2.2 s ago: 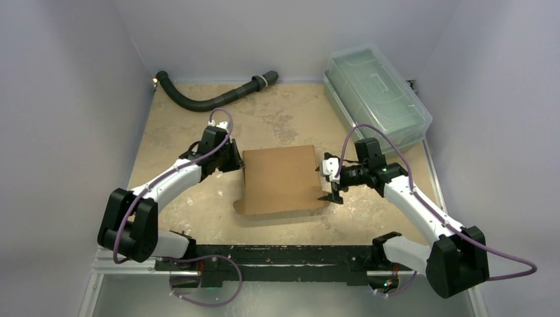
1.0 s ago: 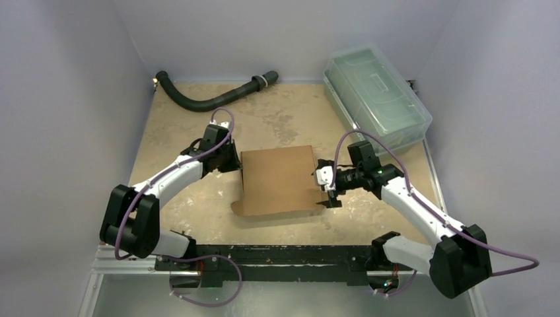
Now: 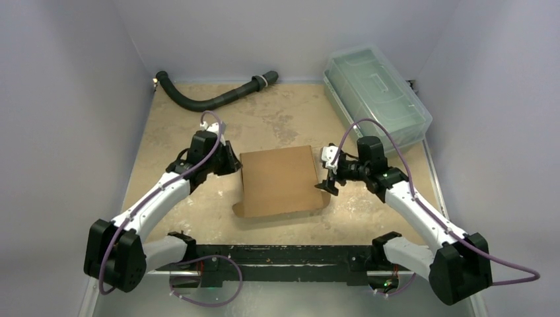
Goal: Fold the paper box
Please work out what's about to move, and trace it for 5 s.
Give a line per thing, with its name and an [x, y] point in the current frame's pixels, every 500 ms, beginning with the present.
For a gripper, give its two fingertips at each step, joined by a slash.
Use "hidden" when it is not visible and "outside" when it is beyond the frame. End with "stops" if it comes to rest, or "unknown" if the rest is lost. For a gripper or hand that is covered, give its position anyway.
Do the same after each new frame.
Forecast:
brown cardboard box: [280, 183] [280, 183] [280, 183] [280, 180] [280, 177] [279, 172] [280, 167] [279, 166] stops
robot's left gripper: [237, 166]/[241, 165] [230, 186]/[230, 186] [241, 188]/[241, 188] [242, 188]/[243, 188] [239, 182]/[240, 182] [239, 174]/[240, 174] [241, 167]/[241, 167] [239, 163]/[240, 163] [238, 163]/[239, 163] [241, 153]/[241, 153] [241, 145]/[242, 145]
robot's right gripper: [314, 185]/[318, 162] [323, 174]/[324, 172] [319, 177]/[319, 177] [317, 179]/[317, 179] [317, 179]/[317, 179] [317, 178]/[317, 178] [318, 171]/[318, 170] [317, 175]/[317, 175] [315, 180]/[315, 179] [313, 181]/[313, 181] [308, 190]/[309, 190]

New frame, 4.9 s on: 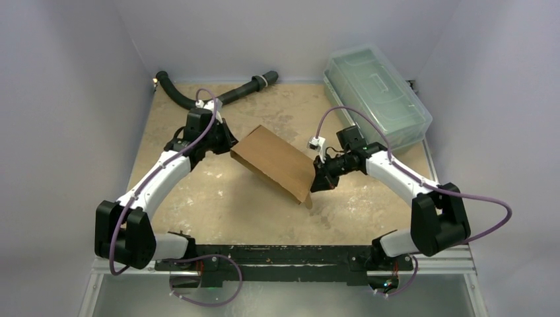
robot's left gripper: [241, 146]/[242, 145] [242, 150]/[243, 150] [232, 167]/[233, 167] [223, 181]/[224, 181] [231, 183]/[240, 177] [241, 197]/[249, 188] [245, 195]/[254, 184] [246, 193]/[255, 181] [248, 192]/[257, 180] [252, 184]/[261, 173] [252, 178]/[258, 170]
robot's right gripper: [309, 189]/[309, 189] [309, 190]/[309, 190] [311, 181]/[312, 179] [317, 180]/[319, 173] [297, 166]/[297, 162] [295, 172]/[296, 169] [296, 141]/[306, 128] [298, 147]/[307, 141] [304, 143]/[305, 143] [304, 145]/[306, 145] [305, 148]/[307, 147]

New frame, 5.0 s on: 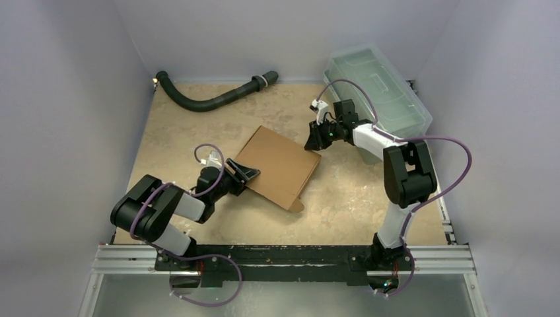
robot's left gripper: [252, 179]/[258, 170] [247, 175]/[254, 167] [241, 175]/[253, 165] [235, 182]/[247, 173] [234, 189]/[248, 179] stops
robot's right gripper: [305, 148]/[307, 147] [308, 151]/[316, 144] [321, 191]/[316, 167] [309, 196]/[302, 186] [306, 188]/[303, 183] stops

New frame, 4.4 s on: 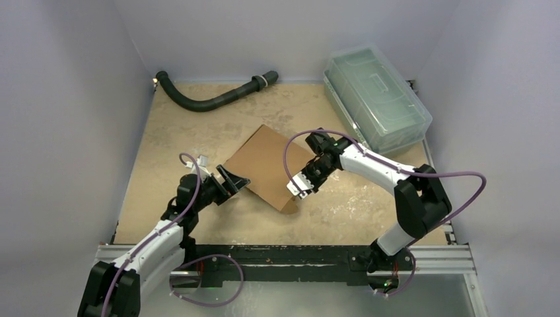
robot's left gripper: [235, 189]/[248, 180] [235, 189]/[248, 180] [236, 191]/[248, 182] [236, 190]/[249, 182] [237, 191]/[249, 182] [237, 190]/[249, 181] [237, 189]/[249, 181] [240, 189]/[249, 180] [243, 185]/[249, 174] [248, 179]/[253, 167] [252, 177]/[258, 164]

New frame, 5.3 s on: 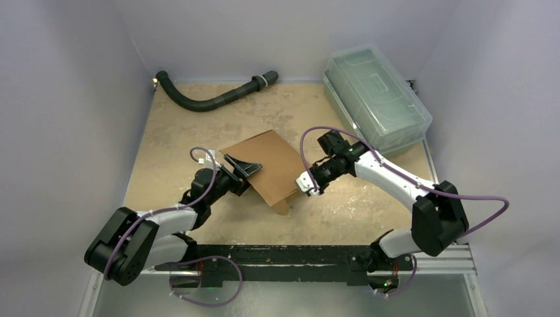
brown cardboard box: [270, 169] [269, 168] [268, 162] [266, 156] [266, 155] [266, 155] [265, 154] [266, 151] [268, 153] [270, 158] [270, 161]
robot's left gripper: [254, 177]/[260, 165] [256, 173]/[259, 166] [253, 169]/[256, 160] [253, 165]/[253, 154] [253, 165]/[253, 153] [256, 167]/[255, 150] [244, 163]/[246, 148] [221, 153]/[240, 153] [204, 151]/[225, 149] [210, 144]/[230, 144] [216, 143]/[231, 143]
robot's right gripper: [297, 189]/[297, 189] [298, 189]/[297, 188] [306, 192]/[299, 164] [298, 184]/[297, 157] [291, 180]/[292, 156] [290, 174]/[291, 157] [293, 172]/[295, 155] [296, 171]/[299, 153] [301, 174]/[303, 157] [304, 177]/[304, 161] [305, 179]/[304, 162]

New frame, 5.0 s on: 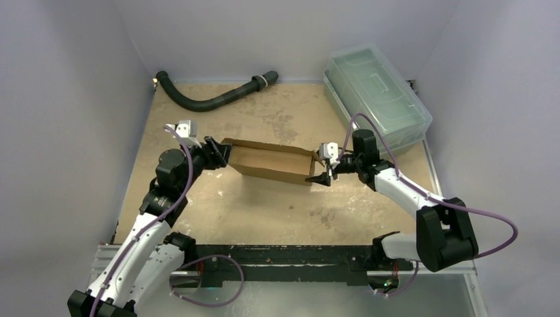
robot's left gripper: [216, 144]/[231, 144] [216, 149]/[227, 149] [219, 149]/[226, 149] [219, 144]/[226, 144] [223, 145]/[225, 145] [226, 147]/[227, 147] [226, 151]/[226, 151] [225, 151]/[226, 151] [226, 152]/[227, 152] [226, 156]/[227, 156] [226, 158]/[227, 158]

